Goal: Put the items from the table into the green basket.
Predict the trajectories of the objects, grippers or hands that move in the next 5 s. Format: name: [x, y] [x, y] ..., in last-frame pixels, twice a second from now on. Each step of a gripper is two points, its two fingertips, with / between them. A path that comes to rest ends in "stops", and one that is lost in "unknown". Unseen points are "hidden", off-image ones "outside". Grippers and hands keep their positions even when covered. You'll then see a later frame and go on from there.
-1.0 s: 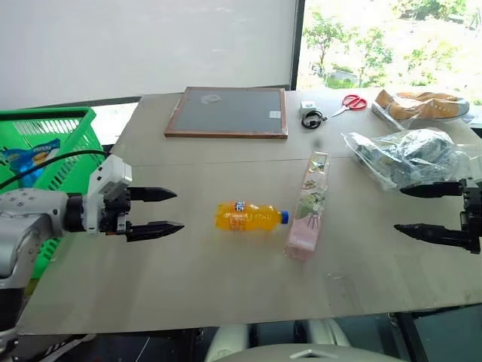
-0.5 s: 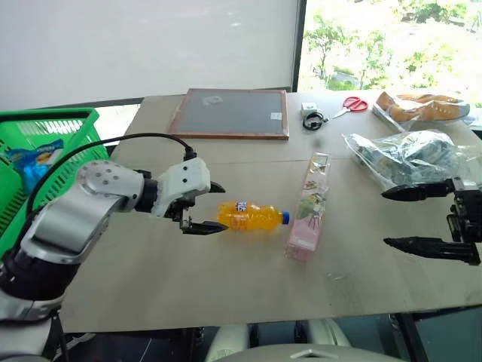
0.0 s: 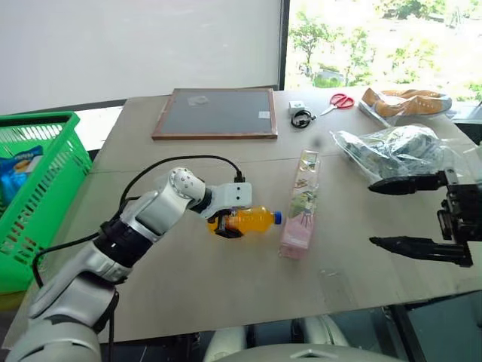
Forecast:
orange soda bottle: [243, 221] [237, 198] [60, 113] [10, 170] [23, 211] hidden hidden hidden hidden hidden hidden
pink and clear long box: [300, 204] [297, 204] [306, 206] [317, 208] [307, 207] [290, 205] [277, 205] [272, 205] stops
left gripper: [235, 210]/[242, 235] [233, 189]/[243, 212] [64, 104]/[76, 111] [1, 127]/[13, 138] [77, 152]/[93, 166] [263, 175]/[270, 182] [285, 185]/[303, 193] [273, 188]/[293, 193] [264, 184]/[284, 188] [265, 186]/[284, 190] [267, 189]/[286, 192]
right gripper: [368, 188]/[369, 239] [343, 166]/[340, 219] [250, 98]/[237, 141] [207, 70]/[191, 114] [239, 79]/[220, 122] [352, 146]/[333, 181] [377, 163]/[355, 197] [377, 175]/[358, 210] [377, 173]/[359, 210] stops

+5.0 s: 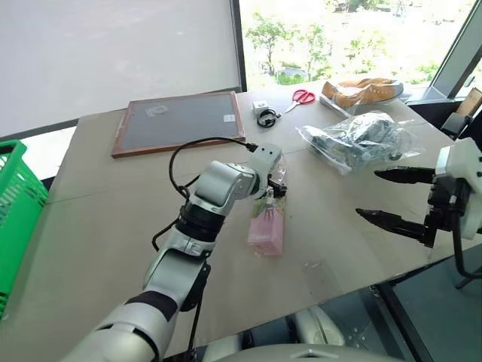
orange soda bottle: hidden hidden hidden hidden hidden hidden hidden hidden [18, 214] [13, 217] [8, 219]
pink and clear long box: [270, 203] [267, 203] [261, 200] [272, 200] [278, 201] [279, 201] [277, 199] [200, 163] [74, 103] [14, 107] [24, 148]
left gripper: [267, 189]/[286, 192] [267, 195]/[282, 189] [250, 164]/[255, 167] [257, 178]/[268, 184] [271, 197]/[289, 206] [273, 203]/[294, 212] [271, 216]/[285, 207] [199, 183]/[211, 184] [80, 122]/[93, 147] [52, 114]/[69, 144] [131, 113]/[159, 134]
right gripper: [374, 172]/[355, 210] [371, 170]/[352, 208] [366, 160]/[349, 198] [363, 164]/[346, 201] [364, 170]/[348, 207] [366, 176]/[351, 213] [364, 178]/[351, 217] [317, 157]/[305, 198] [241, 121]/[230, 165] [222, 106]/[210, 149] [268, 116]/[252, 151]

